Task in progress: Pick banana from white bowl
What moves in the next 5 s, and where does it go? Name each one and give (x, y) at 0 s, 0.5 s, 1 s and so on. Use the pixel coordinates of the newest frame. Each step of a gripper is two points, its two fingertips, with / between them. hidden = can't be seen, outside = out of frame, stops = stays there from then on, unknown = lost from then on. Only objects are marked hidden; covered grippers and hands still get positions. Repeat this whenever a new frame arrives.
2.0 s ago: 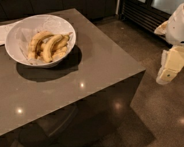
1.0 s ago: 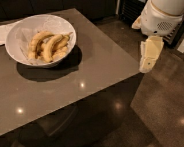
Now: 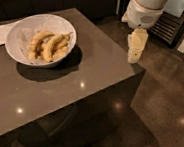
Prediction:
robot gripper: (132, 61)/(123, 21) (124, 56)/(114, 18) (122, 55)/(113, 16) (111, 48)/(98, 10) (104, 43)/(88, 7) (98, 41)/(80, 5) (90, 39)/(69, 6) (83, 41)/(65, 17) (78, 41)/(62, 23) (76, 39)/(60, 23) (73, 34)/(57, 18)

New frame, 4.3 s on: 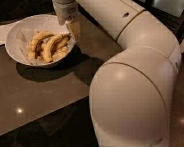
brown-spotted banana: (37, 42) (37, 42) (37, 42) (37, 42) (37, 42) (36, 42) (35, 43) (32, 45) (31, 46) (32, 46) (36, 45)
robot gripper: (76, 41)/(61, 24) (74, 36)/(58, 20) (71, 36)/(56, 22) (68, 39)/(54, 23) (68, 41)/(48, 20) (65, 43)/(44, 22) (60, 44)/(45, 28) (57, 43)/(47, 33) (57, 42)/(49, 35) (58, 42)/(51, 35) (61, 42)/(55, 35)

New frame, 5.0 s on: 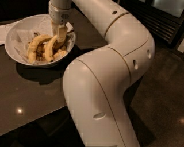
yellow banana: (53, 44) (54, 43) (55, 42) (55, 39) (56, 35) (56, 32) (55, 28) (54, 28) (55, 29) (58, 28) (60, 28)
robot gripper: (61, 42)/(55, 35) (62, 41)/(56, 33) (63, 39)/(57, 32) (63, 35)/(58, 27) (64, 31)/(59, 23) (65, 27)/(59, 19) (65, 23)/(59, 14) (64, 23)/(59, 14) (66, 24)/(62, 14) (71, 23)/(66, 12) (74, 23)/(69, 11)

